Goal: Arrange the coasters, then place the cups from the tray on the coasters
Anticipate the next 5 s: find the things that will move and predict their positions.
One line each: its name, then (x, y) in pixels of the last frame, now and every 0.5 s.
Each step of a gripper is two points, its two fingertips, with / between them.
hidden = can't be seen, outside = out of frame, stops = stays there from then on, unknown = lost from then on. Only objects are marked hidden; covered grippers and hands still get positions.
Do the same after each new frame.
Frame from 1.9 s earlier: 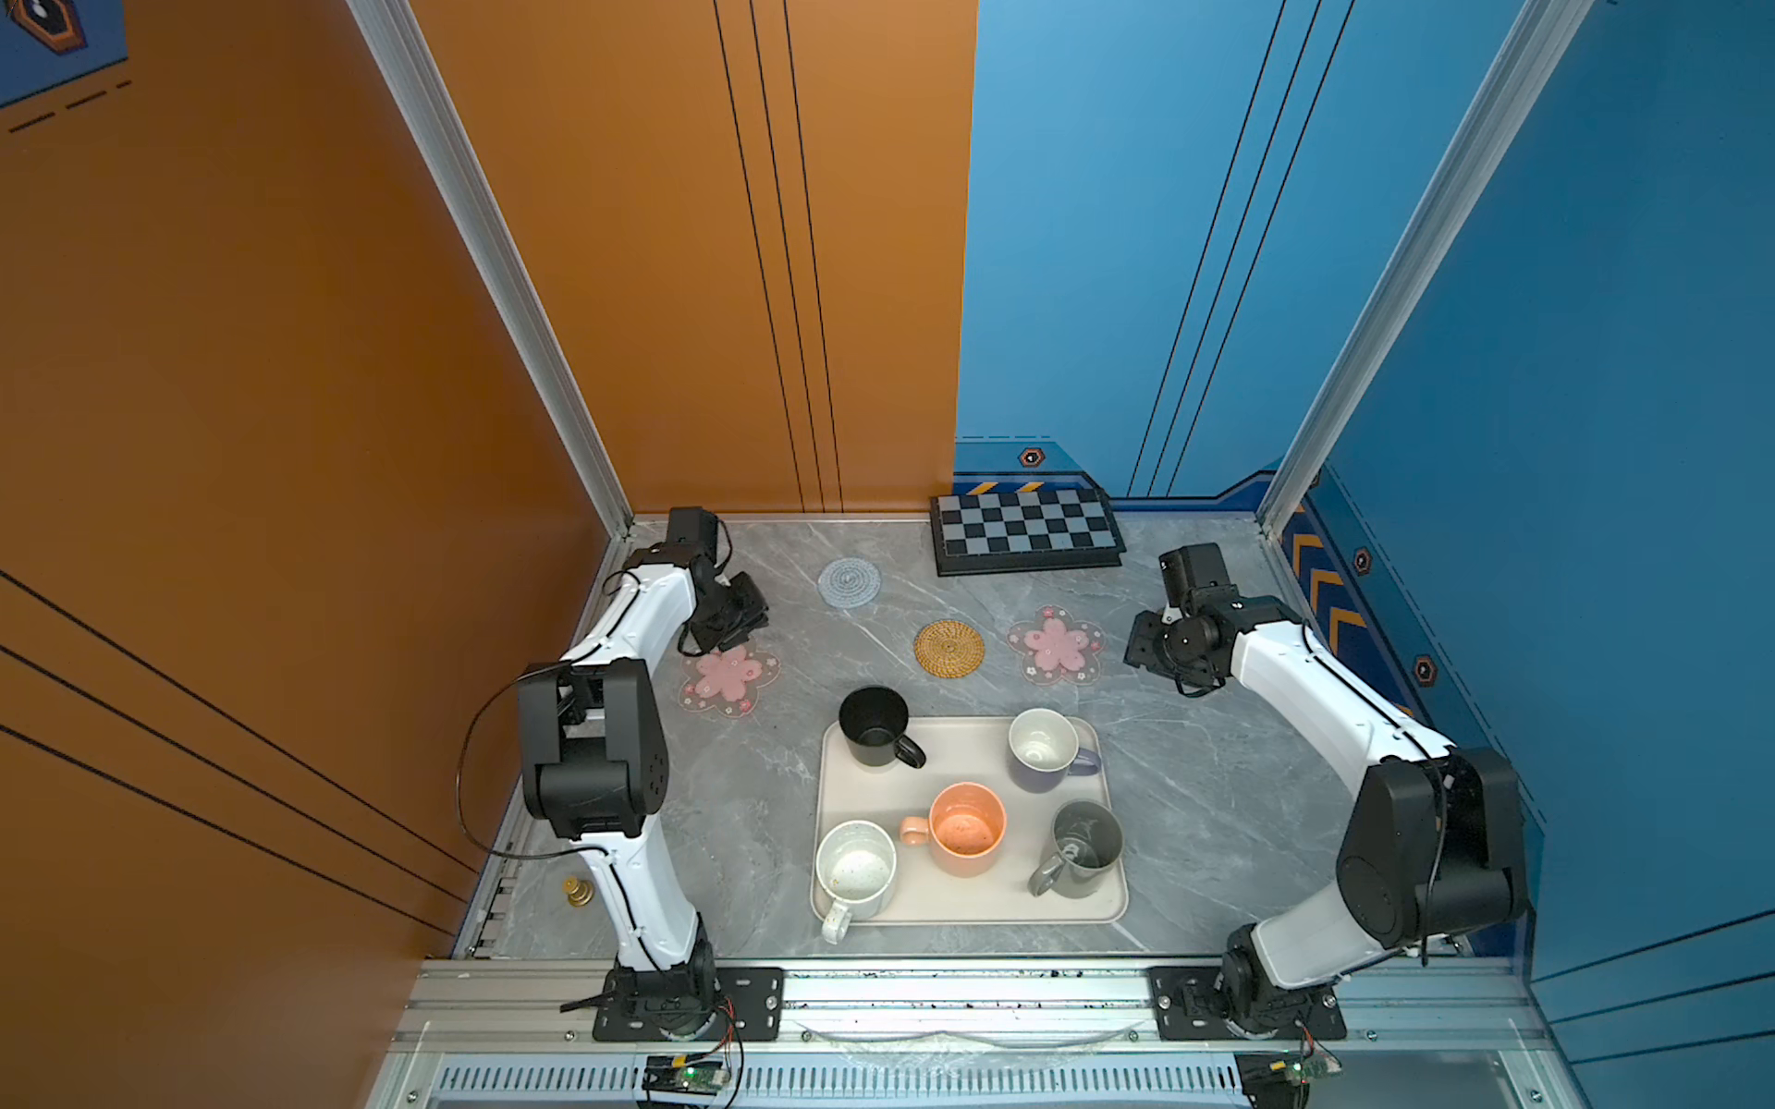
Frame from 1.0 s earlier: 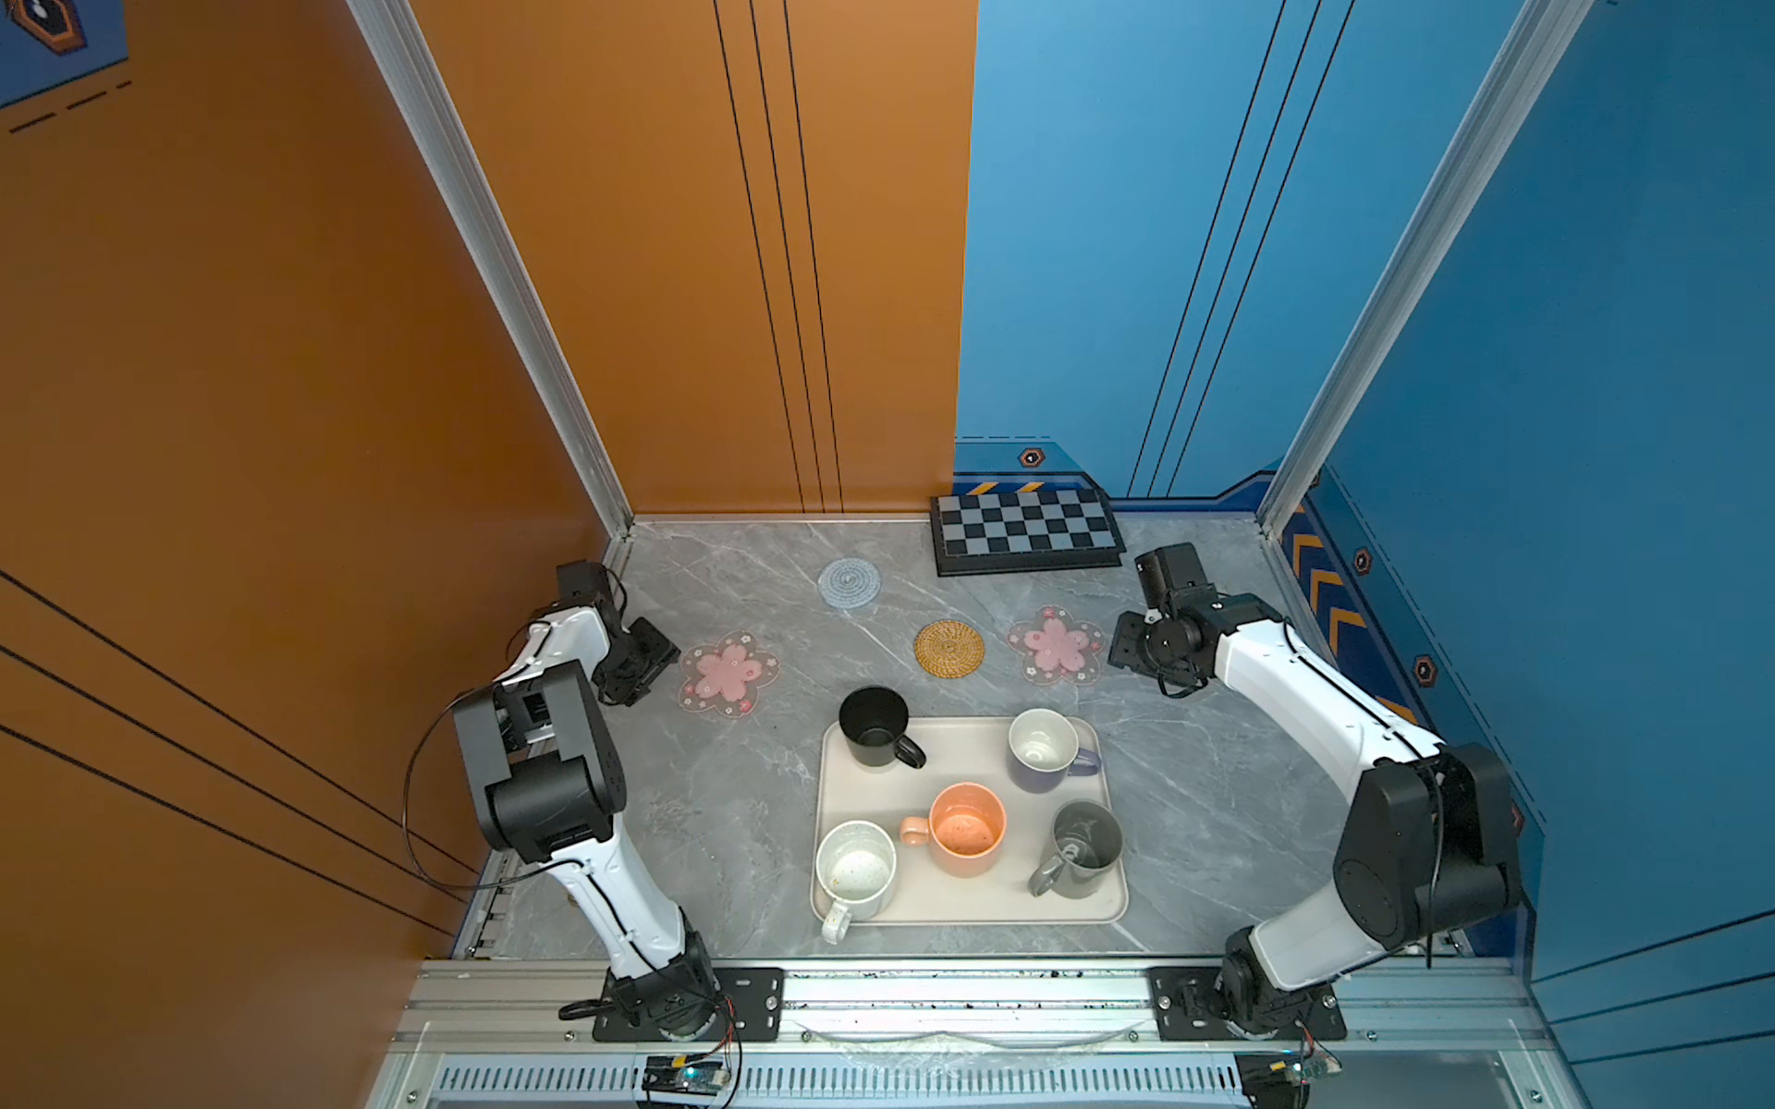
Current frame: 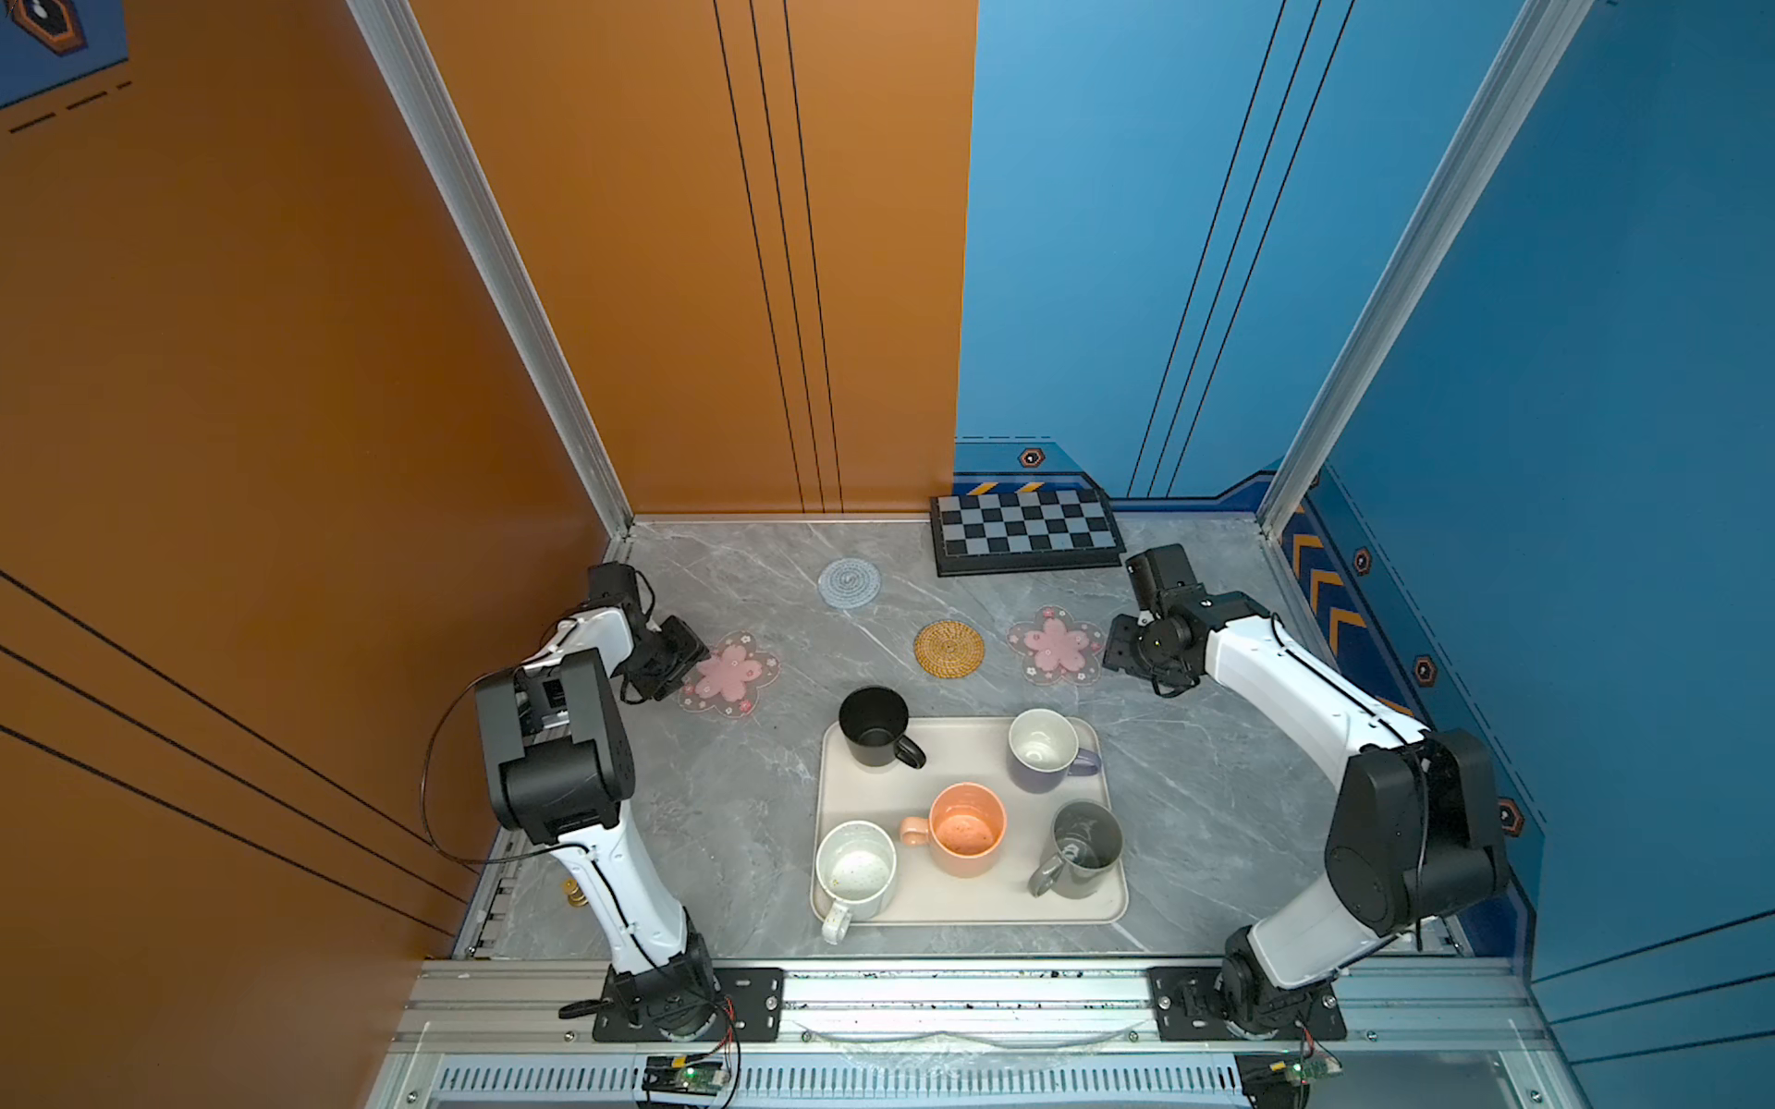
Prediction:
pink flower coaster: (727, 676) (728, 676) (741, 672) (774, 665) (801, 662) (834, 659) (857, 658) stops
robot's left gripper: (683, 680)/(708, 655) (672, 679)/(697, 656) (696, 678)/(721, 656) (733, 666)/(759, 647) (773, 658)/(800, 640) (801, 666)/(825, 647) (818, 674)/(843, 653) (864, 633)/(898, 628) (869, 662)/(903, 666) stops
robot's right gripper: (1112, 654)/(1150, 666) (1112, 654)/(1150, 666) (1112, 654)/(1150, 666) (1113, 658)/(1152, 669) (1116, 661)/(1155, 673) (1118, 666)/(1157, 678) (1122, 662)/(1161, 674) (1125, 662)/(1164, 675) (1138, 674)/(1177, 687) stops

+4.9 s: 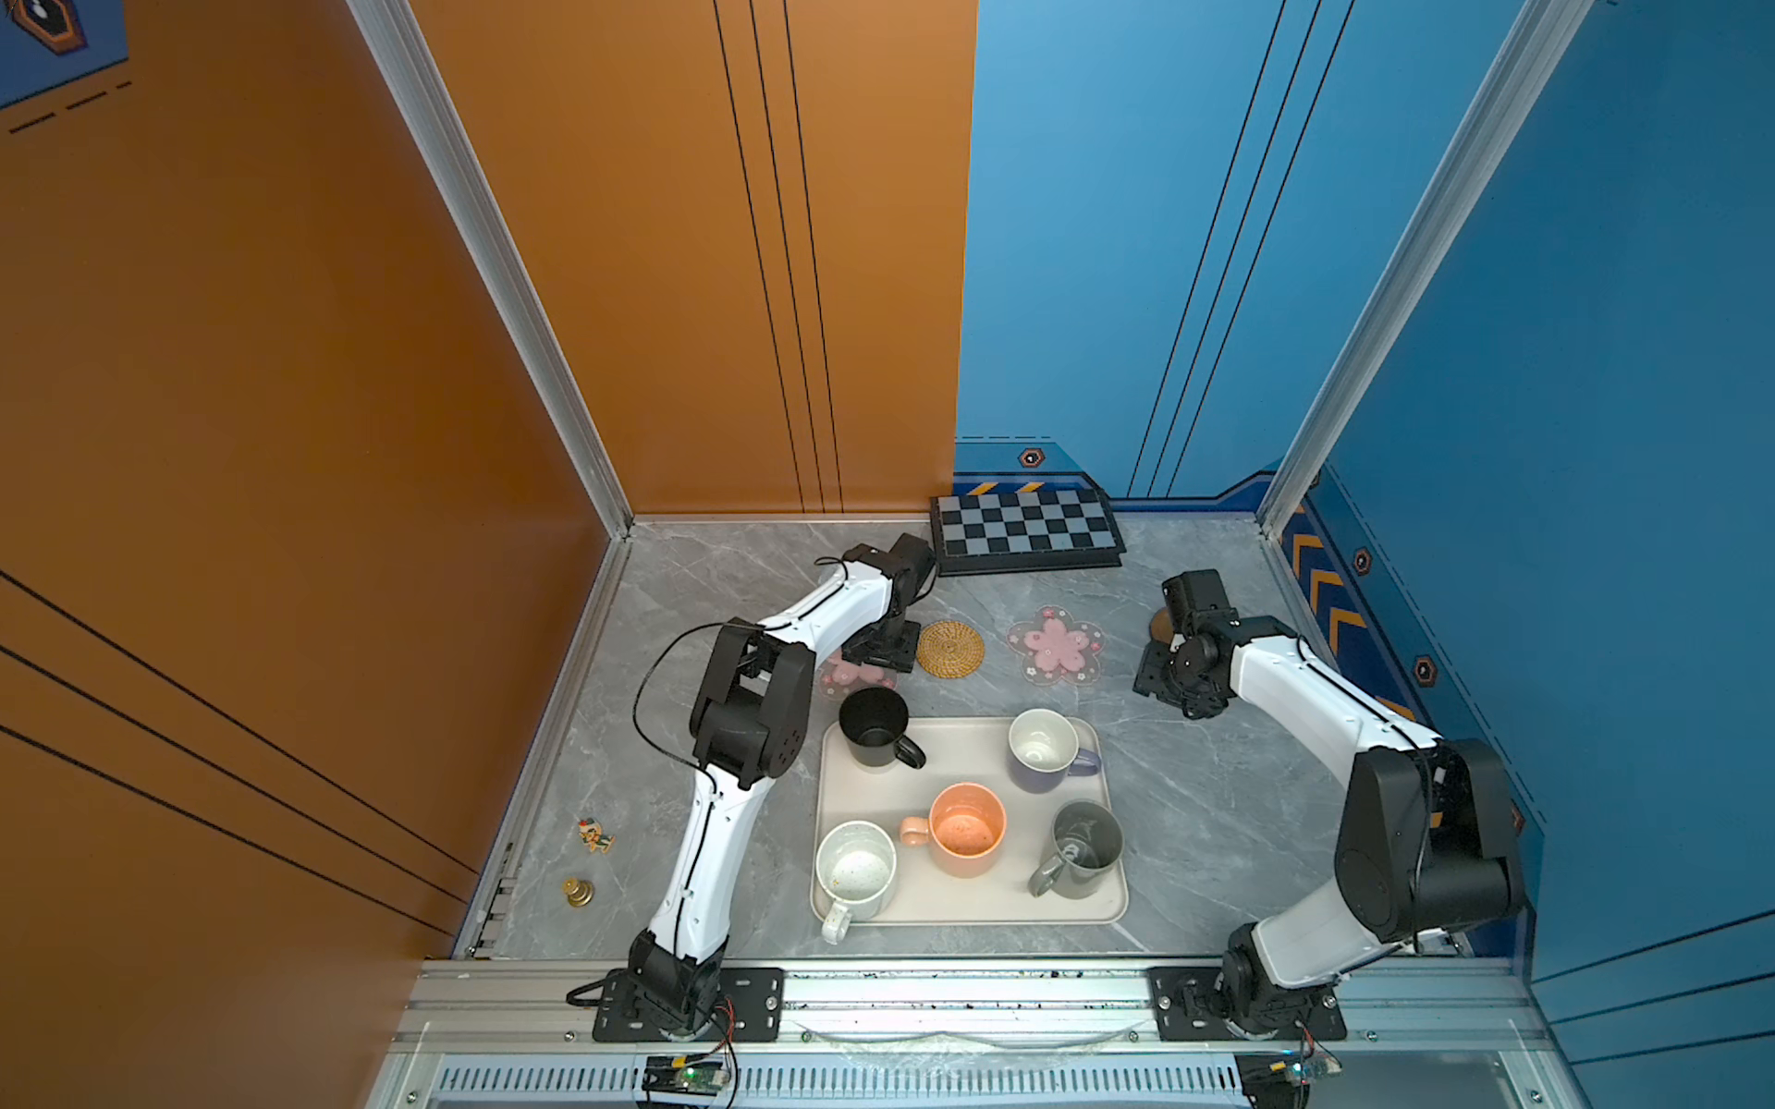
robot's left gripper: (862, 662)/(897, 668) (844, 654)/(878, 660) (882, 654)/(916, 664) (874, 658)/(908, 667) (850, 651)/(881, 658) (828, 655)/(864, 659) (782, 699)/(819, 690) (793, 678)/(825, 662) stops
robot's right gripper: (1144, 683)/(1182, 697) (1143, 684)/(1181, 698) (1141, 684)/(1179, 699) (1140, 683)/(1178, 698) (1140, 683)/(1178, 698) (1140, 680)/(1177, 694) (1123, 667)/(1161, 681) (1101, 659)/(1139, 671) (1049, 662)/(1086, 669) (934, 655)/(961, 657) (880, 681)/(906, 683)

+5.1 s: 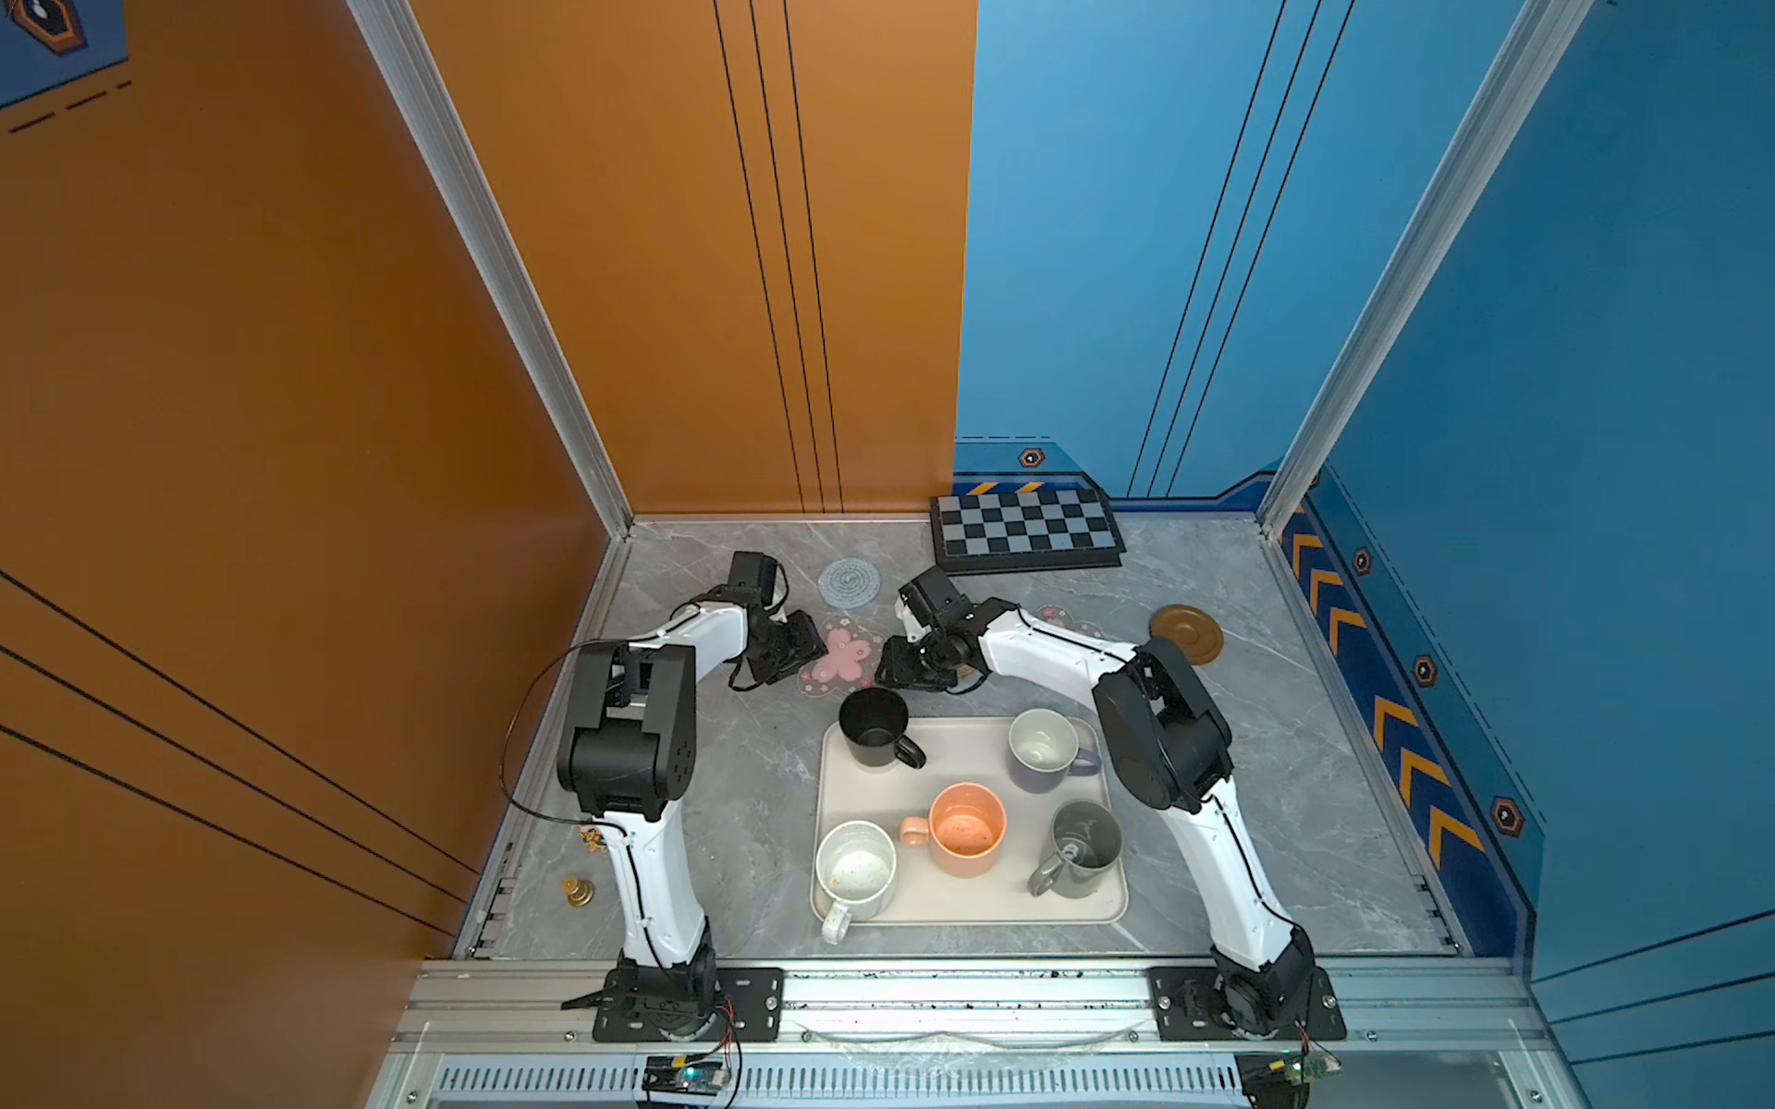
pale blue round coaster: (849, 582) (849, 582) (849, 582) (849, 582) (849, 582) (849, 582) (849, 582) (841, 582) (826, 585) (764, 606) (750, 636)
robot's left gripper: (801, 668)/(828, 652) (802, 670)/(828, 653) (800, 664)/(825, 647) (798, 663)/(824, 644) (780, 678)/(808, 659) (792, 612)/(817, 600) (857, 579)/(873, 573) (855, 592)/(867, 586) (807, 588)/(817, 582) (759, 620)/(768, 614) (730, 648)/(739, 642)
robot's right gripper: (877, 678)/(903, 681) (850, 666)/(875, 669) (846, 660)/(871, 665) (846, 659)/(873, 664) (881, 640)/(911, 647) (999, 621)/(1030, 629) (1158, 628)/(1188, 646) (1180, 641)/(1205, 655) (1194, 637)/(1207, 645) (1193, 638)/(1201, 643) (1183, 631)/(1190, 636)

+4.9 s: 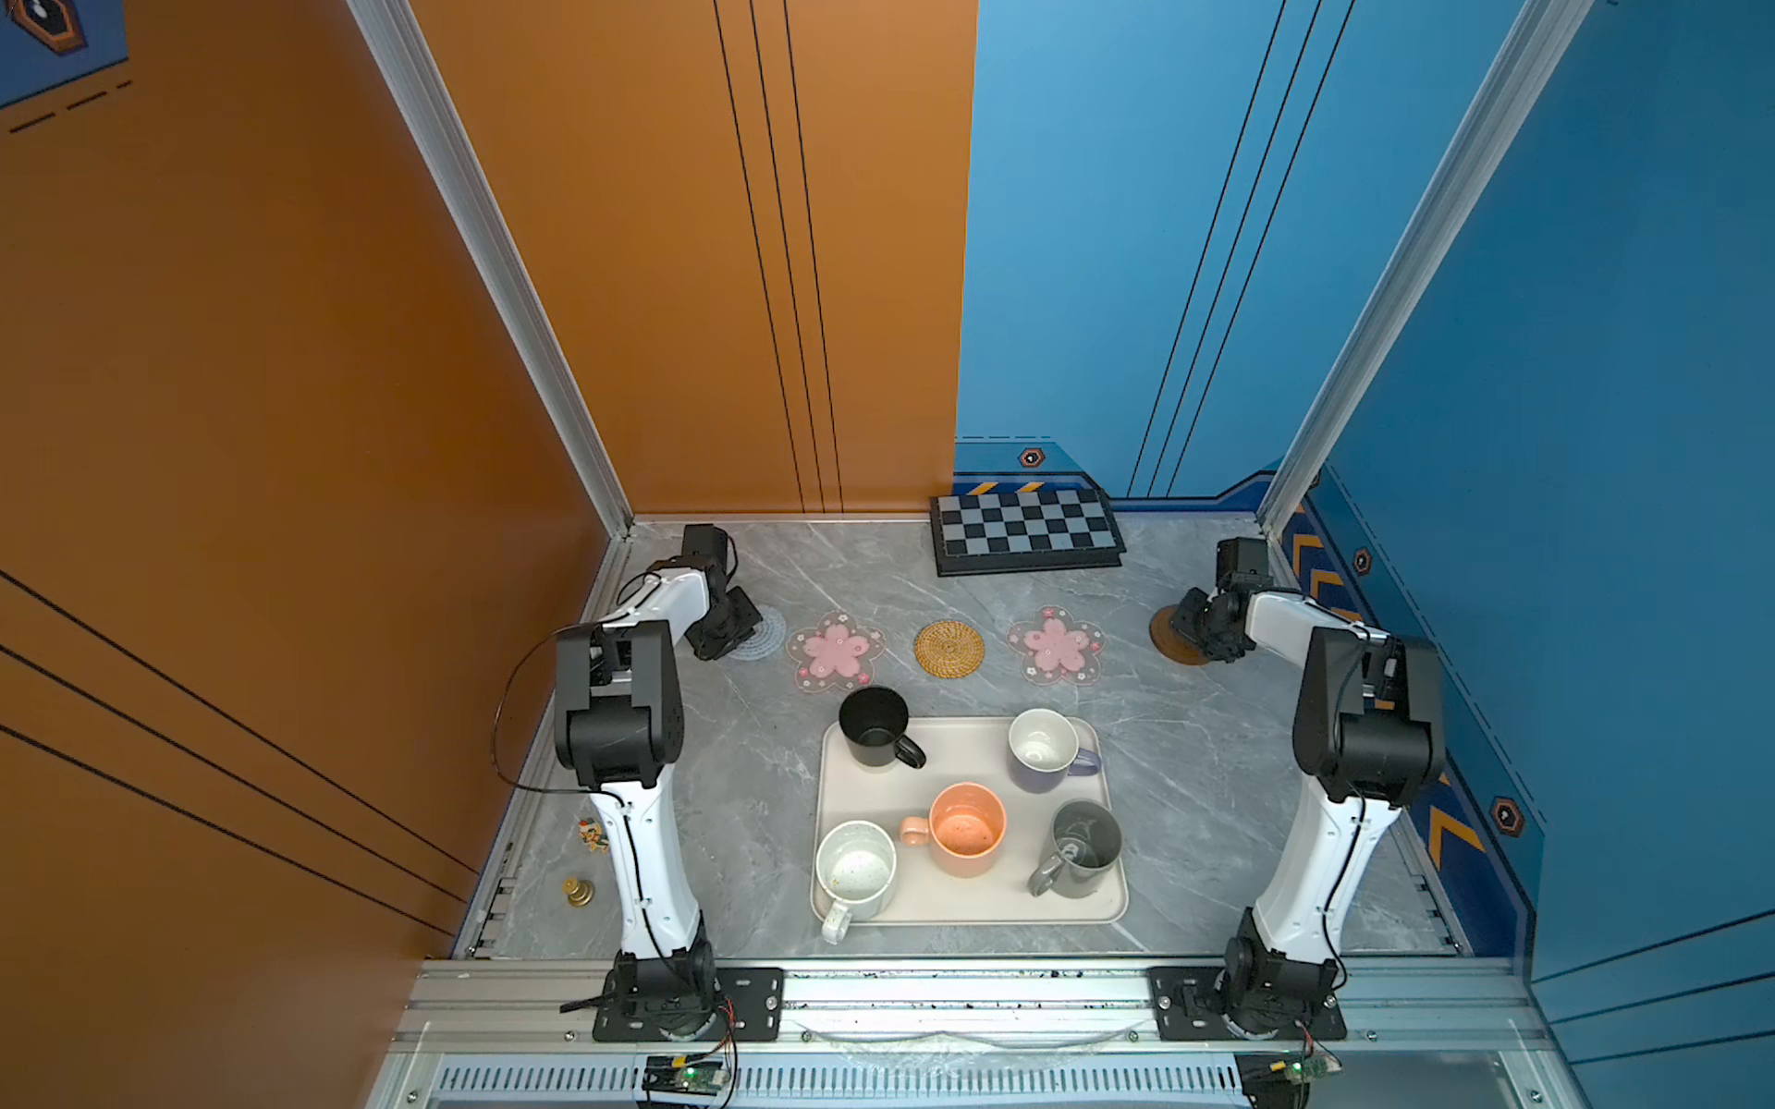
pale blue round coaster: (752, 635) (742, 645) (738, 651) (736, 654) (735, 654) (735, 654) (729, 663) stops
brown wooden coaster: (1184, 635) (1166, 643) (1157, 656) stops
robot's left gripper: (734, 644)/(743, 638) (723, 662)/(732, 656) (723, 662)/(731, 657) (736, 659)/(746, 653) (737, 648)/(744, 643) (740, 655)/(746, 651) (728, 676)/(733, 673) (732, 682)/(740, 677) (723, 654)/(734, 645) stops
robot's right gripper: (1184, 629)/(1191, 634) (1170, 638)/(1176, 643) (1152, 659)/(1159, 663) (1156, 662)/(1166, 668) (1161, 640)/(1182, 653) (1185, 630)/(1206, 644) (1191, 642)/(1214, 657) (1191, 654)/(1216, 669) (1174, 676)/(1192, 687) (1163, 655)/(1166, 656) (1155, 649)/(1157, 651)

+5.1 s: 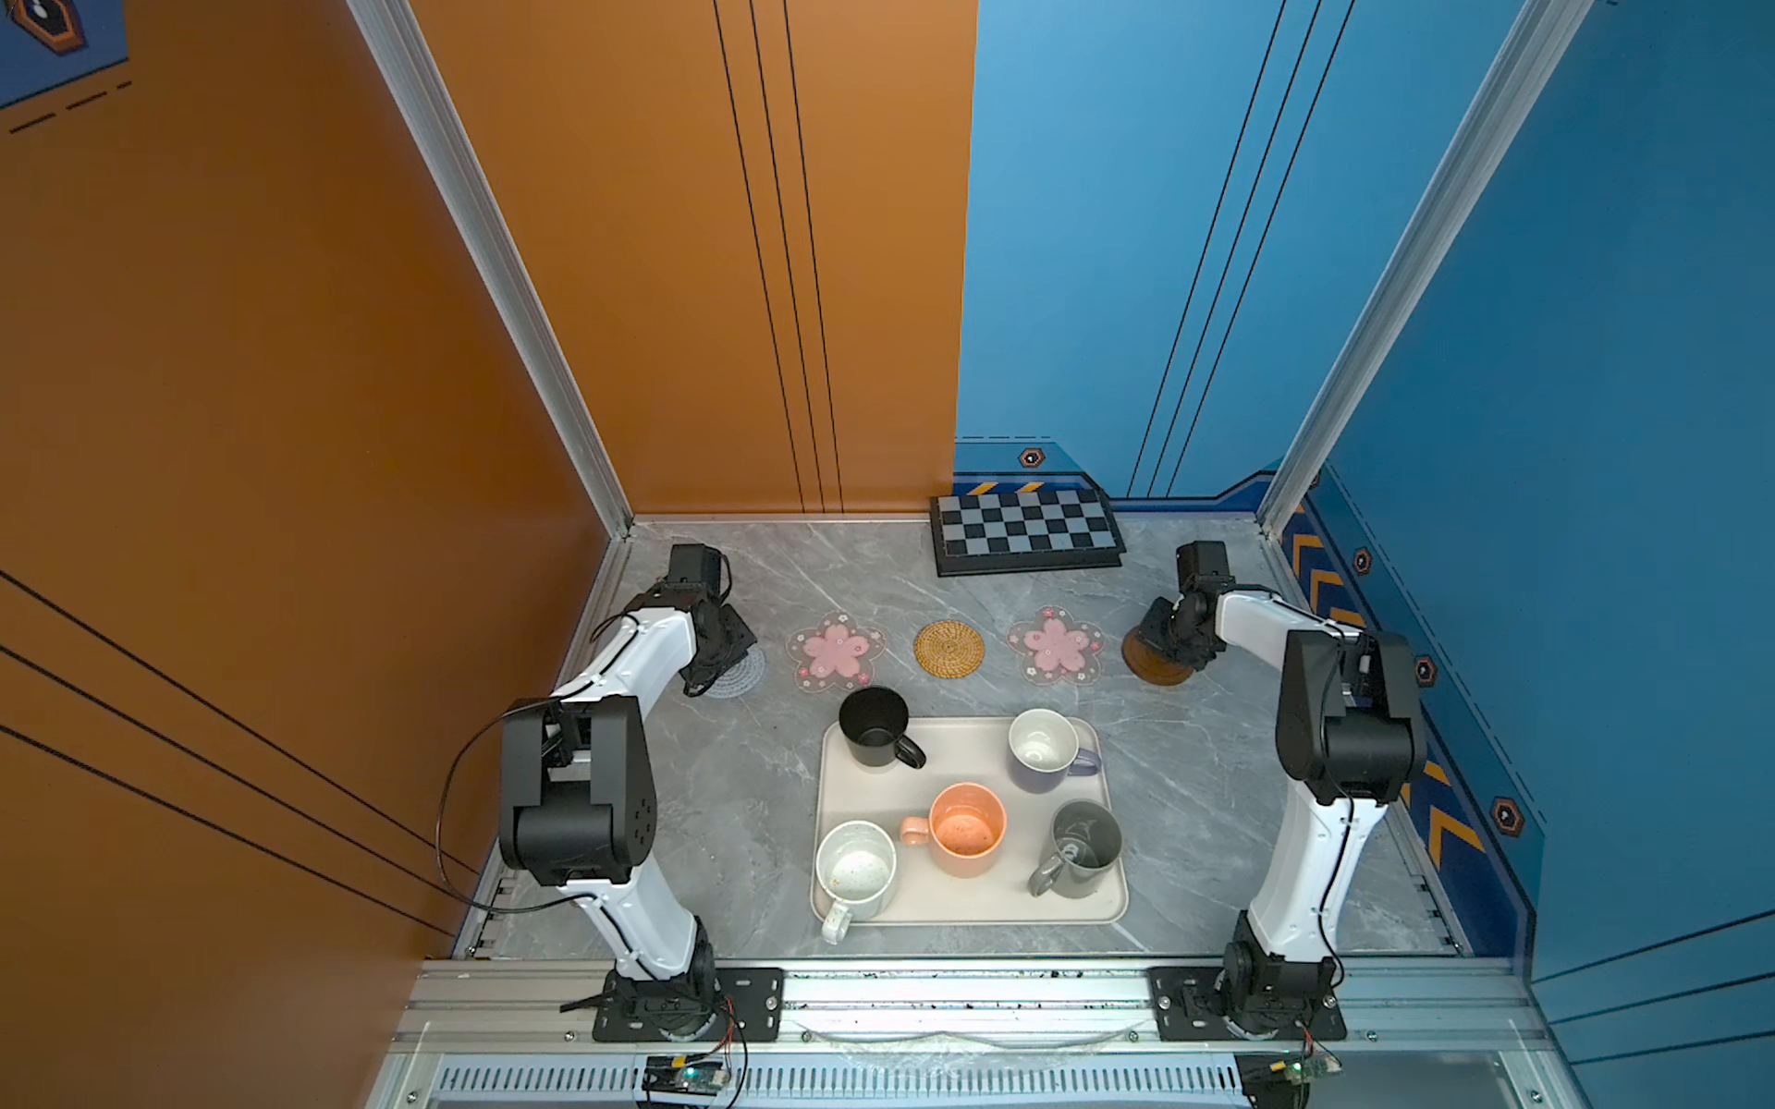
robot's left gripper: (725, 661)/(734, 654) (735, 672)/(743, 666) (732, 671)/(746, 661) (723, 670)/(752, 653) (736, 671)/(776, 658) (725, 690)/(771, 676) (721, 730)/(767, 714) (721, 707)/(768, 691) (719, 668)/(765, 654) stops
robot's right gripper: (1154, 645)/(1156, 647) (1156, 643)/(1159, 645) (1156, 618)/(1176, 631) (1177, 610)/(1206, 627) (1165, 655)/(1201, 669) (1162, 691)/(1206, 702) (1151, 705)/(1196, 714) (1115, 740)/(1158, 745) (1092, 774)/(1134, 774) (1074, 772)/(1114, 766) (1062, 785)/(1097, 771)

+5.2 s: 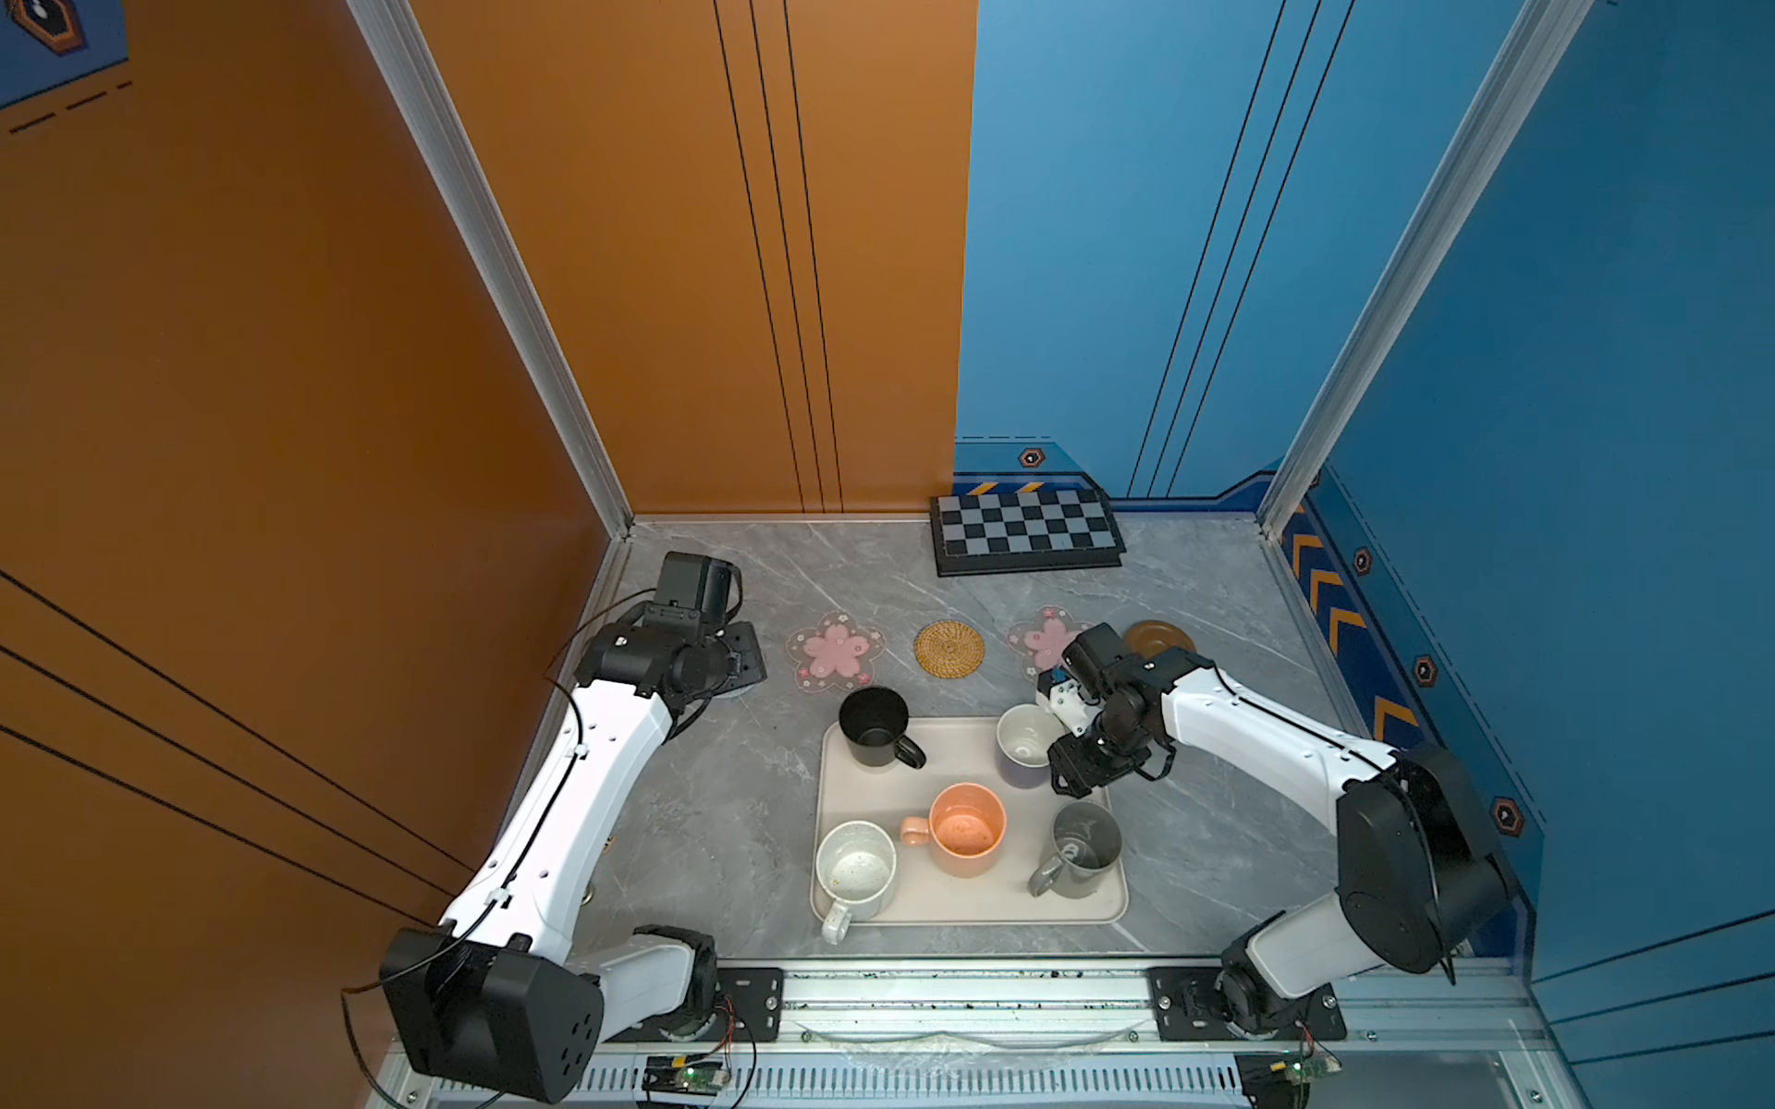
lavender mug: (1032, 746) (1027, 746) (1026, 743) (1031, 740) (1042, 724) (1056, 701) (1090, 657) (1099, 634) (1094, 620) (1085, 616) (1075, 614)
robot's left gripper: (704, 671)/(751, 657) (701, 686)/(747, 671) (695, 705)/(740, 686) (697, 710)/(741, 690) (700, 713)/(743, 694) (712, 726)/(753, 708) (730, 727)/(771, 710) (751, 717)/(792, 703) stops
robot's right gripper: (1056, 790)/(1088, 774) (1049, 788)/(1073, 775) (1041, 791)/(1051, 785) (1043, 789)/(1052, 784) (1053, 782)/(1062, 778) (1070, 751)/(1079, 747) (1095, 705)/(1104, 703) (1101, 681)/(1111, 680) (1098, 660)/(1107, 659) (1077, 651)/(1086, 651) (1070, 652)/(1079, 651)

